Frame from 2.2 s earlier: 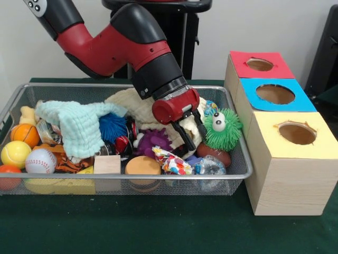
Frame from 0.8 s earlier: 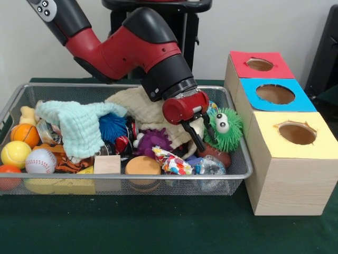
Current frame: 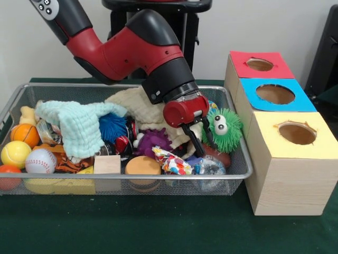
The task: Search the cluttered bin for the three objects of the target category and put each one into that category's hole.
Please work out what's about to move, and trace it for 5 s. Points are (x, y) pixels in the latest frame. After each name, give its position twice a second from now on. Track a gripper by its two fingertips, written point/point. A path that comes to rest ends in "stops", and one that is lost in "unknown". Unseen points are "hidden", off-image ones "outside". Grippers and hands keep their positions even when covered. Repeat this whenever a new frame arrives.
crushed clear plastic bottle: (210, 173) (210, 173) (208, 172) (209, 172) (213, 173) (215, 173) (219, 174) (219, 173) (216, 173) stops
colorful crumpled wrapper: (173, 163) (173, 163) (172, 163) (173, 163) (174, 164) (174, 165) (174, 168) (174, 167) (170, 165) (170, 173) (172, 176)
robot gripper: (202, 155)/(214, 147) (200, 162)/(212, 154) (194, 164)/(205, 155) (193, 166)/(202, 157) (198, 167)/(206, 157) (201, 168)/(208, 160) (205, 169)/(209, 164) (204, 172)/(209, 166) (199, 172)/(203, 167) (189, 169)/(193, 165) (194, 164)/(198, 160)

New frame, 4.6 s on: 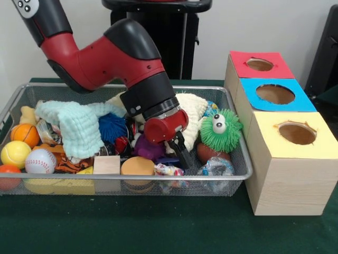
crushed clear plastic bottle: (217, 174) (217, 174) (216, 174) (214, 173) (215, 173) (213, 172) (211, 170) (211, 170) (218, 170) (218, 170) (215, 157)
robot gripper: (186, 168)/(191, 164) (196, 162)/(200, 159) (201, 166)/(206, 158) (202, 169)/(208, 159) (199, 172)/(205, 160) (197, 175)/(203, 162) (196, 177)/(202, 164) (195, 177)/(202, 164) (205, 174)/(209, 166) (206, 174)/(209, 167) (203, 160)/(206, 154)

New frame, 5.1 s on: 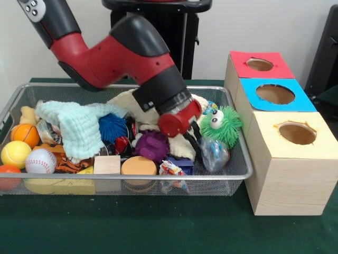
crushed clear plastic bottle: (214, 154) (185, 112) (199, 90) (230, 78) (260, 73) (280, 80) (276, 85) hidden hidden hidden hidden
robot gripper: (202, 156)/(205, 151) (175, 116)/(178, 112) (185, 95)/(189, 91) (214, 82)/(217, 78) (244, 77)/(246, 73) (266, 84)/(267, 79) (260, 88)/(261, 83) (259, 94)/(260, 83) (258, 95)/(260, 83) (257, 95)/(259, 83) (243, 96)/(247, 85)

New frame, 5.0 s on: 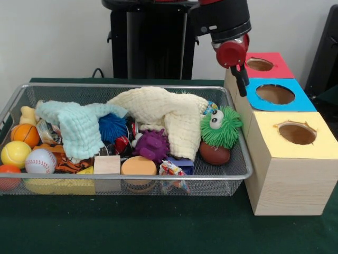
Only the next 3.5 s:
robot gripper: (243, 96)/(247, 85) (227, 97)/(233, 87) (223, 98)/(230, 87) (223, 99)/(231, 88) (222, 99)/(231, 88) (220, 99)/(229, 88) (216, 100)/(226, 89) (212, 101)/(222, 89)

